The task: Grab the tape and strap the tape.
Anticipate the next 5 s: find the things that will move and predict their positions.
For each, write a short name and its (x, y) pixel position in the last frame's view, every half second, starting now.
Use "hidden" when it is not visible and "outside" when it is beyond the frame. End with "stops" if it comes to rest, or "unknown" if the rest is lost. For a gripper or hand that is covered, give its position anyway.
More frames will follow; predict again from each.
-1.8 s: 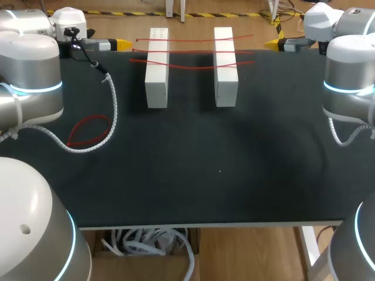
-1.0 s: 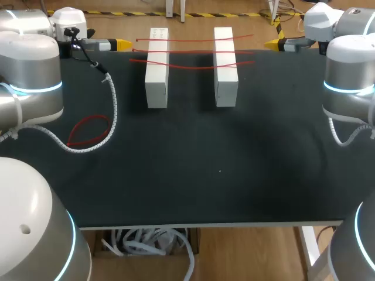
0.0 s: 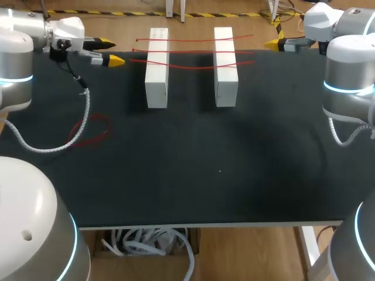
robot's left gripper: (116, 51) (125, 51) (130, 56) (129, 57) stops

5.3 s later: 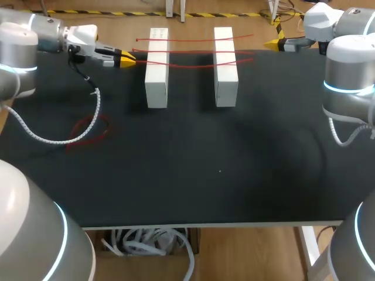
red zip tie: (192, 66) (194, 54) (196, 43) (198, 34) (202, 28) (211, 16) (226, 11) (230, 15) (233, 17) (232, 15) (231, 13)
robot's left gripper: (131, 59) (131, 49) (136, 26) (143, 16) (145, 12) (158, 5) outside (182, 6) (185, 6) (181, 2) (180, 2)

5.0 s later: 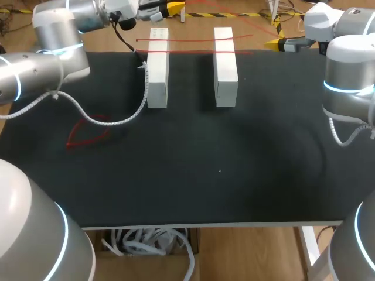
red zip tie: (231, 13) (233, 13) (235, 14) (236, 15) stops

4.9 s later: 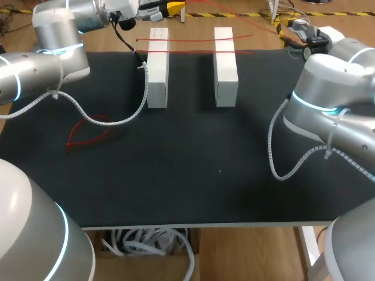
red zip tie: (238, 16) (238, 15) (237, 15) (238, 14) (238, 14) (238, 15) (237, 15) (237, 17) (235, 34) (235, 41) (236, 42)
robot's left gripper: (180, 2) (180, 2) (180, 2) (181, 3) (181, 2) (181, 2) (181, 2) (181, 2) (184, 12) (190, 12) (191, 10)

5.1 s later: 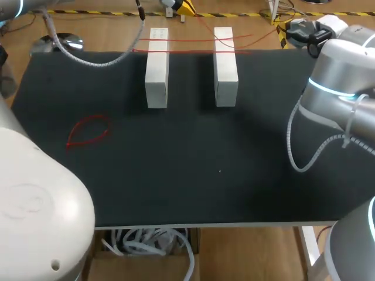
red zip tie: (236, 42) (236, 42) (237, 41) (237, 41) (239, 39) (242, 42) (246, 43) (247, 43) (247, 44) stops
robot's left gripper: (191, 9) (193, 6) (197, 5) (199, 5) outside (217, 1) outside outside (235, 4) (232, 8) (233, 8)

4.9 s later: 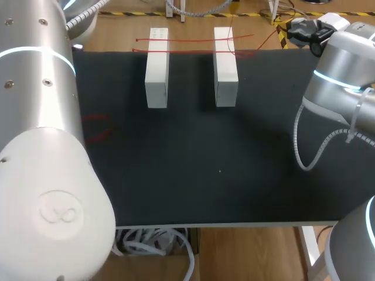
robot's right gripper: (283, 27) (283, 27) (286, 23) (283, 26) (281, 26) (271, 25) (264, 20) (261, 20) (260, 19) (266, 20) (270, 16)

